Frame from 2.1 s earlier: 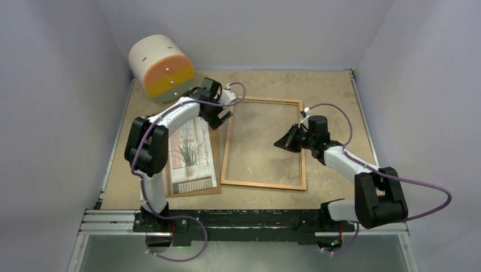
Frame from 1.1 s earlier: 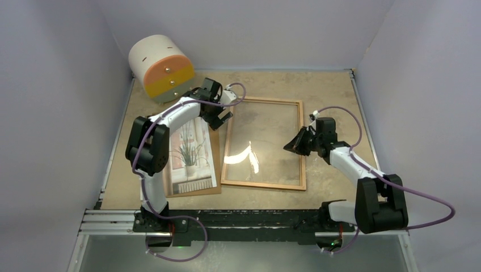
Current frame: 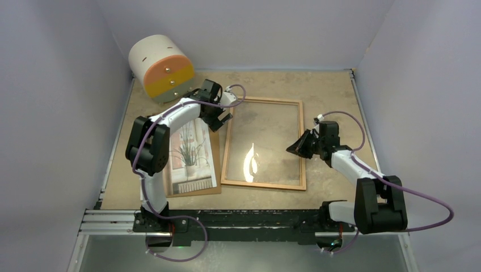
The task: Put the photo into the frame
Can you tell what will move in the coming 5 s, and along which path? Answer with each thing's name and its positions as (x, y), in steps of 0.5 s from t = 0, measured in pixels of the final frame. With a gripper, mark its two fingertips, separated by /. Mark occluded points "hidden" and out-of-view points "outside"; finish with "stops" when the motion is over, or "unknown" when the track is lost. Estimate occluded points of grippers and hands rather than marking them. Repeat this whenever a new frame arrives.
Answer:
robot's left gripper: (204, 113)/(217, 128) (208, 117)/(220, 133) (210, 118)/(222, 133) stops
robot's right gripper: (287, 149)/(287, 149) (286, 149)/(286, 149) (287, 149)/(287, 149) (287, 150)/(287, 150) (286, 151)/(286, 151) (285, 151)/(285, 151) (285, 155)/(285, 155) (282, 153)/(282, 153) (280, 140)/(280, 140) stops

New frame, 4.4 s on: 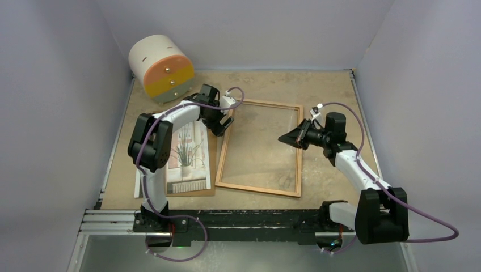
robot's right gripper: (278, 138)/(278, 138) (278, 137)/(278, 137) (278, 143)/(278, 143) (278, 151)/(278, 151) (281, 153)/(281, 153) (283, 153)/(283, 153) (281, 151)/(283, 153) (277, 145)/(285, 153) (278, 138)/(284, 143) (278, 137)/(282, 141) (280, 139)/(280, 139)

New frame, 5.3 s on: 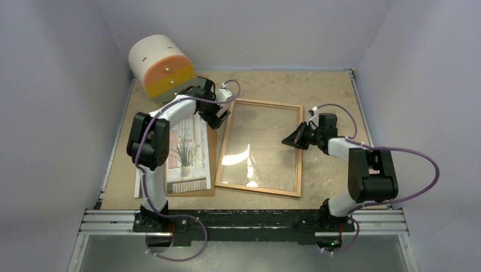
robot's right gripper: (282, 141)/(282, 141) (284, 143)/(284, 143) (283, 140)/(283, 140) (280, 135)/(280, 135) (280, 133)/(280, 133) (280, 131)/(280, 131) (276, 128)/(276, 128) (275, 129)/(275, 129) (277, 130)/(277, 130) (279, 130)/(279, 130) (276, 126)/(276, 126)

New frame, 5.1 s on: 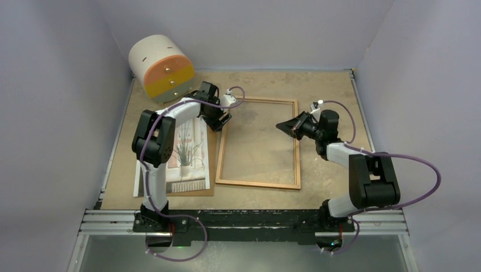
robot's right gripper: (276, 125)/(276, 125) (273, 121)/(273, 121) (275, 123)/(275, 123) (276, 127)/(277, 128) (277, 129)/(278, 130) (276, 127)/(277, 128) (271, 127)/(281, 133) (274, 129)/(291, 134) (277, 131)/(294, 135) (277, 128)/(295, 133) (280, 119)/(297, 126)

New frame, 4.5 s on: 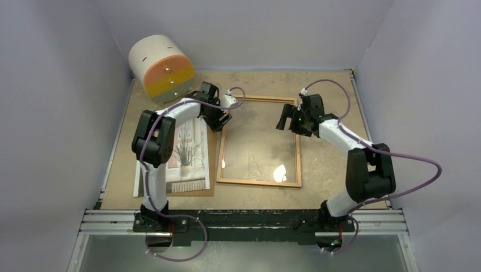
wooden picture frame: (261, 141) (266, 141) (271, 142) stops
clear glazing sheet: (261, 141) (266, 141) (271, 142) stops
plant photo: (175, 153) (175, 153) (175, 153) (175, 153) (175, 153) (179, 153) (183, 153) (185, 153) stops
robot's left gripper: (214, 120)/(221, 130) (222, 123)/(229, 133) (191, 99)/(203, 110) (122, 129)/(140, 137) (115, 143)/(134, 150) (118, 142)/(136, 148) (131, 141)/(148, 147) stops
robot's right gripper: (277, 127)/(295, 132) (280, 120)/(296, 127) (234, 123)/(252, 124) (201, 150)/(219, 147) (204, 153)/(221, 151) (203, 153)/(220, 152) (202, 152)/(219, 152) (204, 153)/(220, 155) (205, 157)/(220, 159) (205, 151)/(218, 155) (207, 165)/(222, 167)

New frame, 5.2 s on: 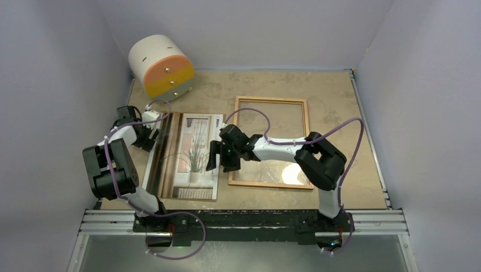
robot's left gripper: (134, 140)/(150, 147) (135, 140)/(150, 148) (136, 140)/(150, 148) (136, 141)/(150, 148) (137, 141)/(150, 148) (137, 141)/(150, 148) (138, 141)/(150, 148) (139, 142)/(151, 148) (139, 133)/(151, 138) (144, 134)/(159, 141) (152, 136)/(164, 142)
robot's right gripper: (208, 169)/(224, 170) (204, 167)/(219, 169) (202, 166)/(216, 170) (205, 168)/(221, 171) (206, 179)/(220, 181) (208, 182)/(216, 183) (208, 180)/(213, 181) (206, 166)/(216, 168) (206, 126)/(221, 127) (215, 126)/(229, 126) (218, 133)/(231, 134)

